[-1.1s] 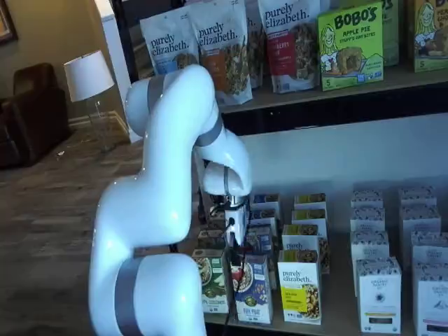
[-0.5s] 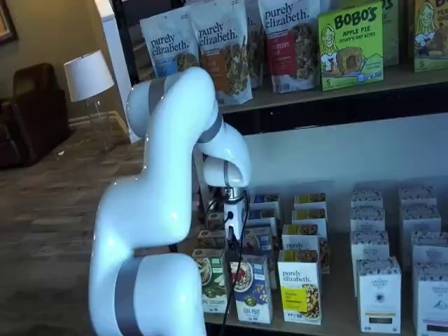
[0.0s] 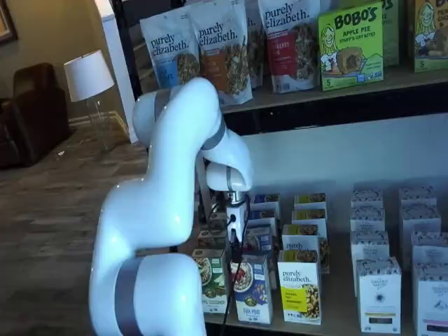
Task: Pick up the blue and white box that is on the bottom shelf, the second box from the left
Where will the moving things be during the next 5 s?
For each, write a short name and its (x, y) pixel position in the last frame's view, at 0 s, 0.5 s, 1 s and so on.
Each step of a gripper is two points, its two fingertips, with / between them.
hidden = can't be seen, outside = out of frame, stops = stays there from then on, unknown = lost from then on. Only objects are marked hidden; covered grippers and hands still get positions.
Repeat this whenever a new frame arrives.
gripper: (238, 260)/(243, 242) (243, 260)/(248, 242) (245, 264)/(250, 246) (245, 269)/(250, 252) (244, 276)/(249, 258) (243, 279)/(249, 261) (244, 279)/(249, 264) stops

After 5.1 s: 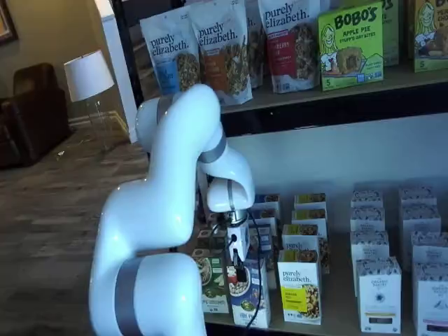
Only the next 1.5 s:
blue and white oatmeal box: (249, 291) (244, 290) (239, 286) (235, 284)
gripper: (243, 277)/(246, 266) (238, 275)/(242, 264) (232, 274)/(236, 262) (227, 267)/(231, 255)

